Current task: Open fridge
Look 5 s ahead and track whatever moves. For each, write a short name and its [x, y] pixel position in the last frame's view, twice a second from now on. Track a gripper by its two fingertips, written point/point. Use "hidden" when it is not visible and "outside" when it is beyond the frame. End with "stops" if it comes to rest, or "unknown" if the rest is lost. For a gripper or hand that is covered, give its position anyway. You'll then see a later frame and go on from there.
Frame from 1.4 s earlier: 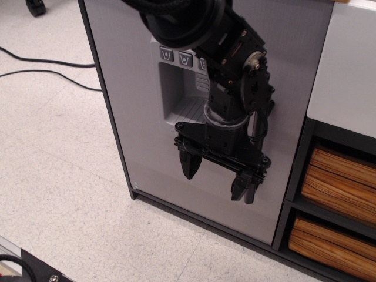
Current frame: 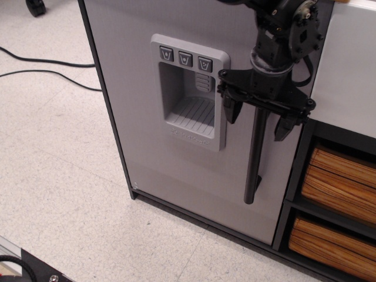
gray toy fridge door: [201, 106] [201, 106] [201, 108] [192, 118] [190, 120] [190, 120] [190, 120] [190, 120] [187, 122] [173, 133] [143, 153]
black robot gripper: [231, 123]/[278, 140] [245, 118]/[282, 132] [246, 119]/[269, 130] [221, 136]/[237, 147] [212, 160]/[239, 178] [211, 189]/[254, 219] [281, 211]/[327, 244] [314, 197]/[361, 227] [289, 169]/[335, 196] [247, 156]/[296, 182] [172, 161]/[217, 190]

